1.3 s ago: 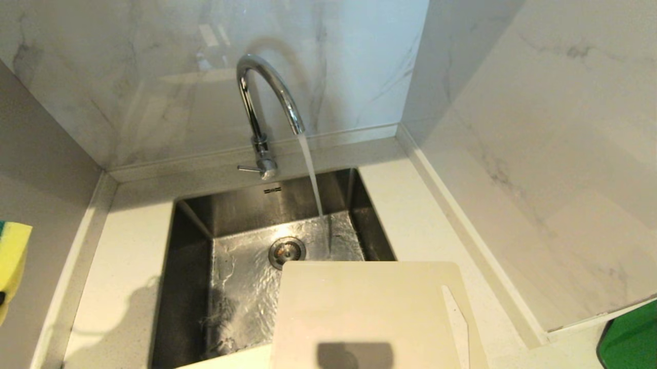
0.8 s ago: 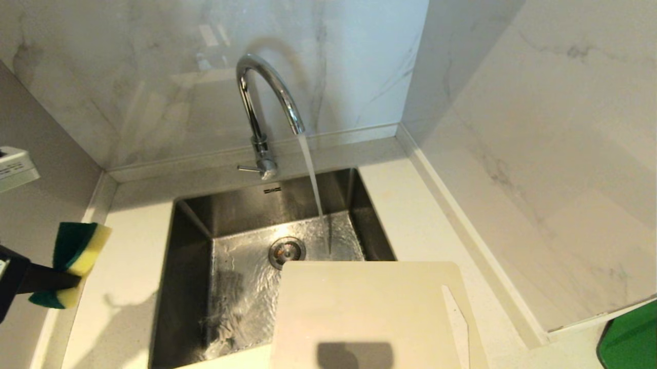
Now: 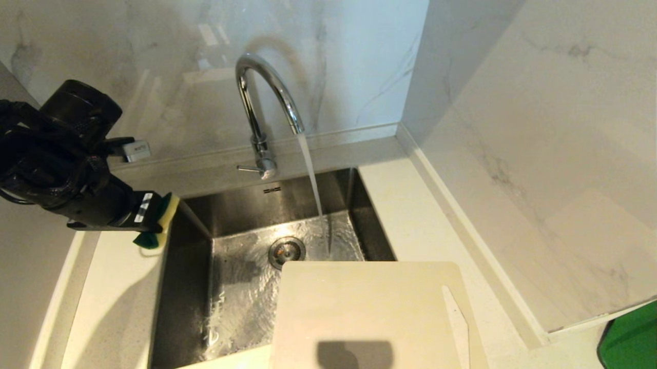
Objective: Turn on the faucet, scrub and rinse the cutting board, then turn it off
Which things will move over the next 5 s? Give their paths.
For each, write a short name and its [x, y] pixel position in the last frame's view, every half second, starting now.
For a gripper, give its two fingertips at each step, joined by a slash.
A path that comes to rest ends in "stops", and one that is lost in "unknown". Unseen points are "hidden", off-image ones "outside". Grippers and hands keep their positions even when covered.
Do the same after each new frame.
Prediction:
green and yellow sponge: [156, 221] [137, 231] [119, 240] [104, 249] [108, 257] [112, 266] [115, 273] stops
robot's left gripper: [159, 233]/[160, 234] [137, 234]/[138, 234] [106, 255]/[107, 255] [107, 260]/[108, 259] [100, 269]/[119, 267] [86, 265]/[128, 261] [137, 227]/[176, 228] [211, 206]/[212, 206] [237, 194]/[238, 194] [242, 184]/[242, 184] [244, 174]/[245, 174]

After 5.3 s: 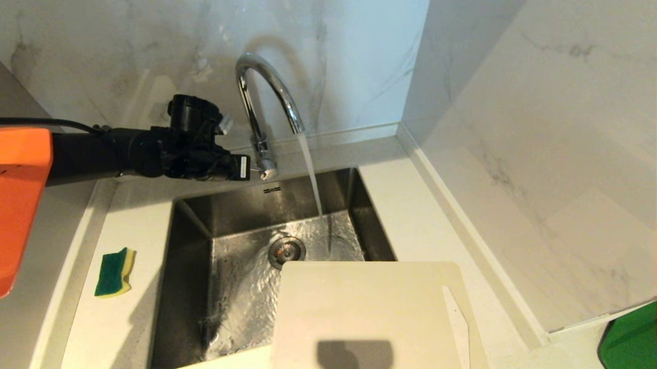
robot's left gripper: [245, 171]/[246, 171] [244, 164]/[245, 164] [244, 159]/[245, 159] [243, 158]/[244, 158] [227, 182]/[228, 182] [174, 201]/[175, 201] [115, 218]/[116, 218] [82, 238]/[83, 239] [33, 256]/[34, 257] [51, 342]/[53, 342] outside

